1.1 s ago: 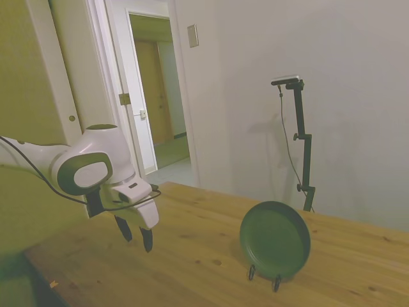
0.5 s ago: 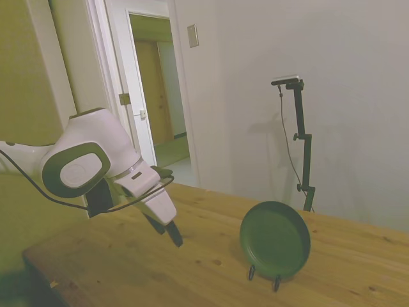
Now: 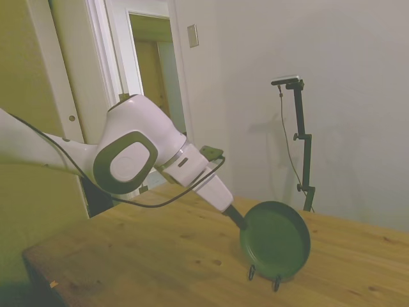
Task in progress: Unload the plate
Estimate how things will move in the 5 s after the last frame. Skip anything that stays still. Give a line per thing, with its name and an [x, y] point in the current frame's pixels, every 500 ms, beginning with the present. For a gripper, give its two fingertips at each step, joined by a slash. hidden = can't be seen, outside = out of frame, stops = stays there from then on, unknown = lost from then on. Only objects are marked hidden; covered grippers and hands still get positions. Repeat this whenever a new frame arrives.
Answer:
green plate: [275, 240] [275, 240] [275, 240] [275, 240] [275, 240] [275, 240] [275, 240] [276, 241] [284, 241] [293, 232] [282, 216]
black wire plate stand: [272, 253] [272, 253] [272, 253] [272, 253] [272, 253] [272, 253] [272, 253] [273, 254] [282, 258] [293, 262] [292, 263]
gripper: [243, 228]/[227, 215] [270, 205]/[253, 192] [272, 200]/[254, 187] [278, 195]/[262, 182] [278, 208]/[263, 192] [279, 209]/[265, 193] [278, 208]/[264, 192] [277, 211]/[269, 200] [278, 208]/[275, 204] [277, 202]/[277, 202] [269, 183]/[269, 183]

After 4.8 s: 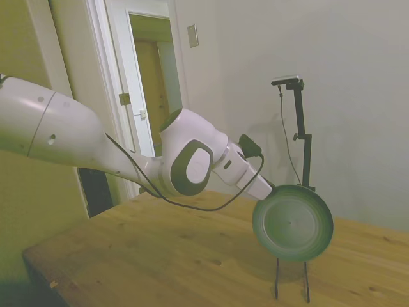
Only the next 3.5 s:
green plate: [293, 223] [267, 204] [248, 192] [257, 206] [266, 221] [270, 228] stops
gripper: [276, 191]/[276, 191] [251, 169]/[251, 169] [235, 168]/[235, 168] [250, 198]/[250, 198] [261, 206]/[261, 206] [261, 204]/[261, 204] [262, 193]/[260, 191] [220, 166]/[214, 159]

